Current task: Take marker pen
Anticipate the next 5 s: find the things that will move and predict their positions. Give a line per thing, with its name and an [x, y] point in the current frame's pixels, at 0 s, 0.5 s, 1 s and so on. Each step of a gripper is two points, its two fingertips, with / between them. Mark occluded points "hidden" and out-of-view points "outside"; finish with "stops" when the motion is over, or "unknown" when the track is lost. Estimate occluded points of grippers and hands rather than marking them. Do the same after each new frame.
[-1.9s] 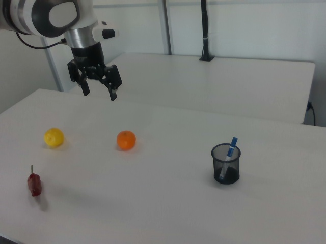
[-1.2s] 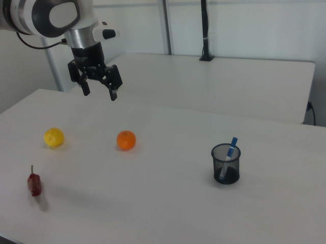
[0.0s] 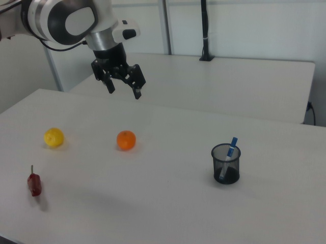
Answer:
blue and white marker pen: [228, 158] [228, 158] [228, 158] [228, 158] [228, 158] [228, 158] [229, 152] [231, 139] [224, 127] [191, 121] [159, 114]
gripper: [139, 98]/[115, 93] [170, 99]/[147, 95] [206, 100]/[183, 95] [231, 122]/[208, 116] [241, 132]/[220, 124] [243, 137]/[226, 130] [240, 141]/[231, 137] [238, 138]/[235, 136] [243, 92]/[239, 91] [230, 51]/[226, 50] [182, 78]/[178, 77]

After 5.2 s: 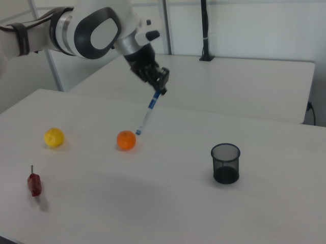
blue and white marker pen: [148, 112] [109, 138] [87, 154] [88, 158] [88, 163] [89, 165] stops
gripper: [165, 93]/[162, 92] [120, 130]/[117, 129] [101, 143]/[97, 142] [103, 148]/[100, 147] [103, 151]/[99, 150] [105, 153]/[94, 149] [108, 152]/[90, 146] [106, 144]/[87, 138] [94, 122]/[73, 116] [86, 113]/[65, 105] [103, 103]/[81, 96]

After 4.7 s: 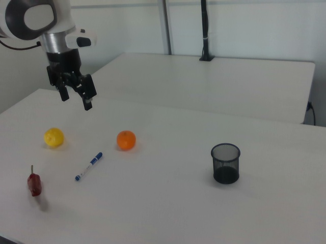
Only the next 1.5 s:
gripper: [88, 110]/[67, 102] [114, 101]/[92, 94] [114, 101]/[91, 95] [111, 100]/[89, 94]

